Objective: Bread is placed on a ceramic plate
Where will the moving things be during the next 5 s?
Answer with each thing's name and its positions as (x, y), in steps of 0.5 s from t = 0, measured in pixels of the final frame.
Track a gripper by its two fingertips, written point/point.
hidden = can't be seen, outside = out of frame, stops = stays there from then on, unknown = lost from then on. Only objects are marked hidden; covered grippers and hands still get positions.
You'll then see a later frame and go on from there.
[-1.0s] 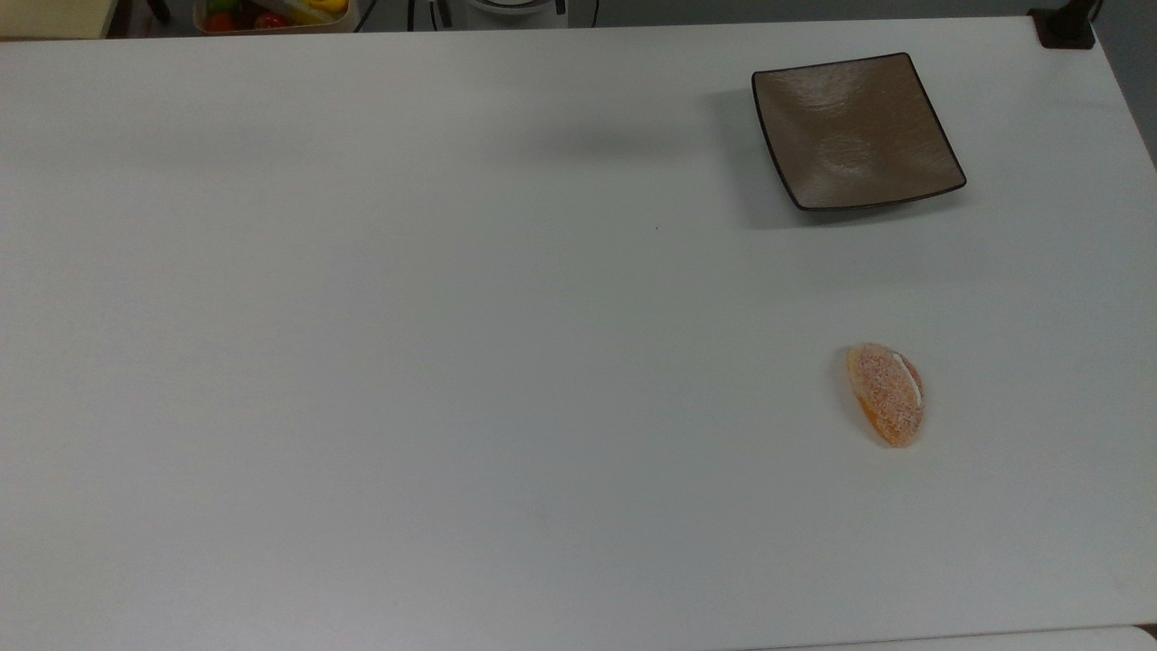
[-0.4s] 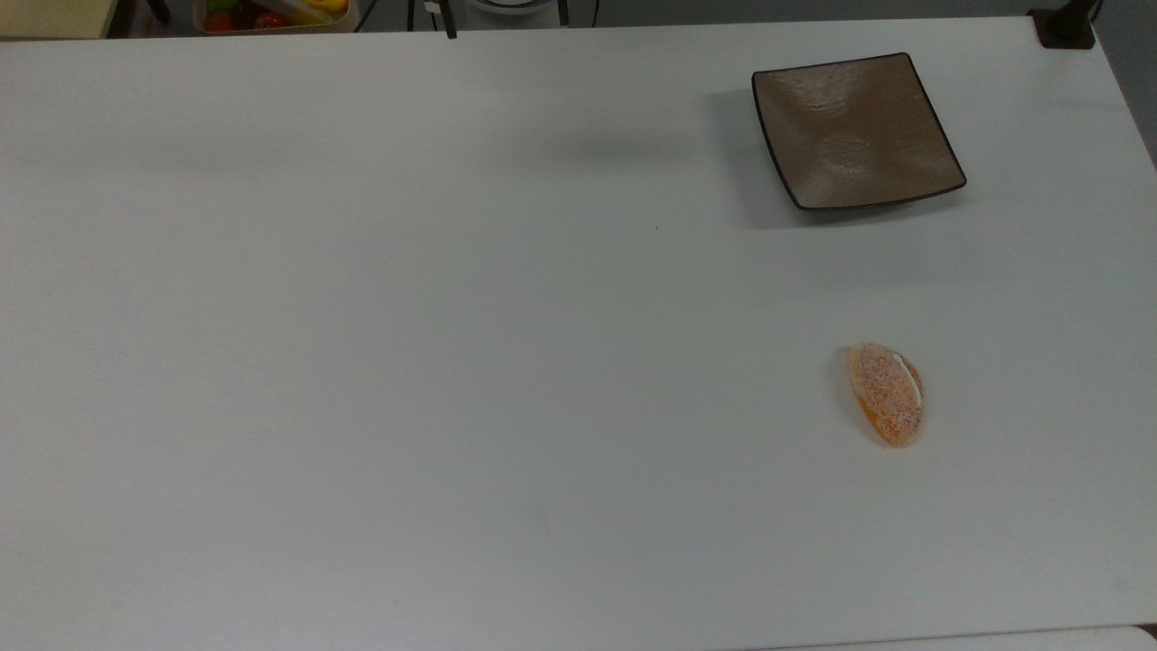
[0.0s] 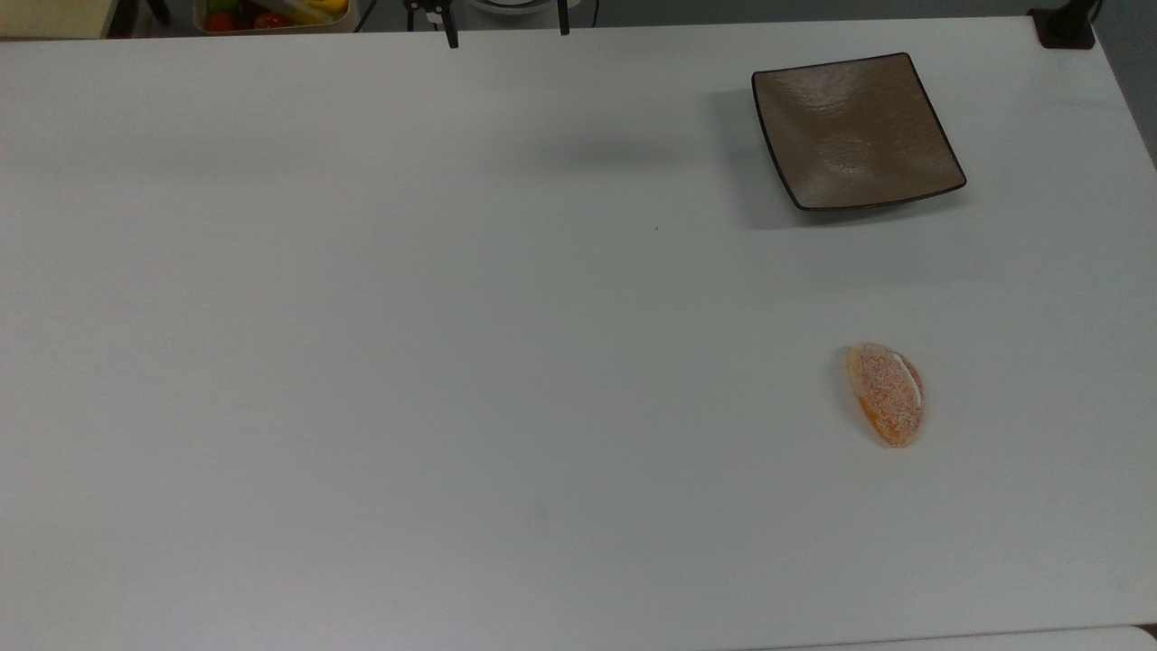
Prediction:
sugar-dusted bread: (886, 394) (886, 394) (886, 394) (886, 394) (886, 394) (886, 394) (886, 394) (886, 394) (886, 394) (888, 394) (893, 372)
gripper: (459, 41)/(559, 29) (487, 66)/(585, 52) (599, 105)/(704, 90) (729, 223)/(832, 208) (798, 305)/(897, 293) (833, 362)/(923, 345) (849, 371)/(931, 351) (849, 380)/(926, 359) (848, 382)/(918, 364) (865, 385)/(898, 377) (869, 363)/(905, 355)

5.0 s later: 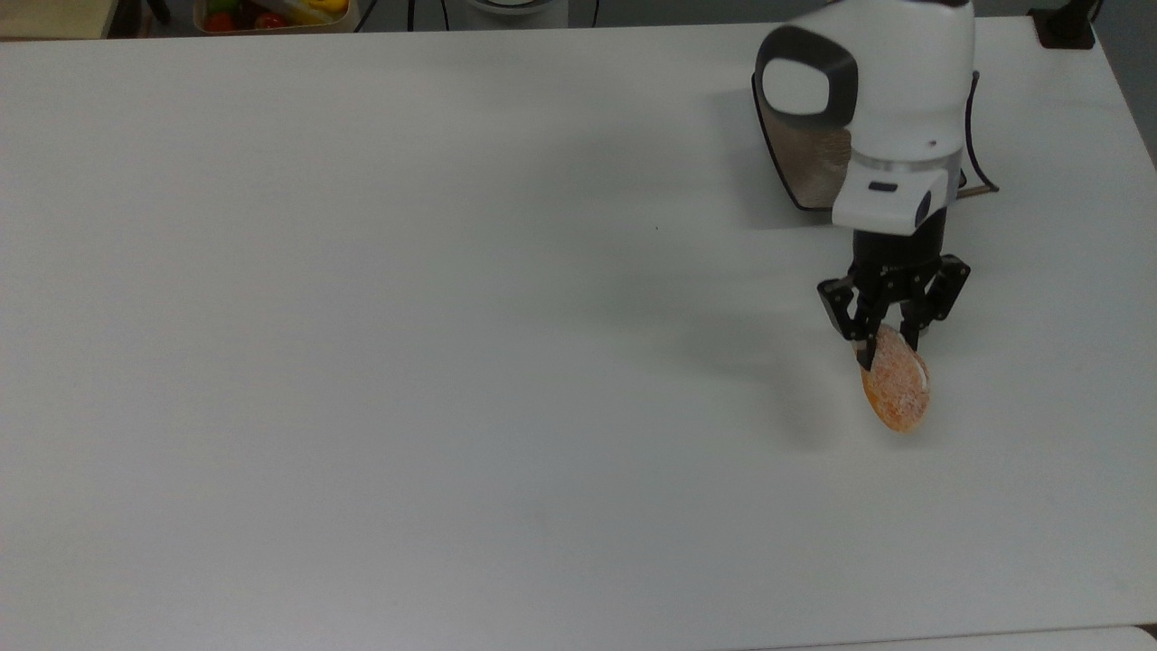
sugar-dusted bread: (895, 376) (856, 253) (834, 108) (848, 51) (854, 61) (867, 94) (864, 123) (857, 134) stops
gripper: (869, 365)/(906, 357) (827, 248)/(869, 245) (806, 85)/(849, 80) (824, 24)/(862, 13) (835, 49)/(868, 37) (851, 87)/(883, 75) (834, 110)/(880, 96) (826, 107)/(898, 86) (802, 29)/(889, 13) outside outside

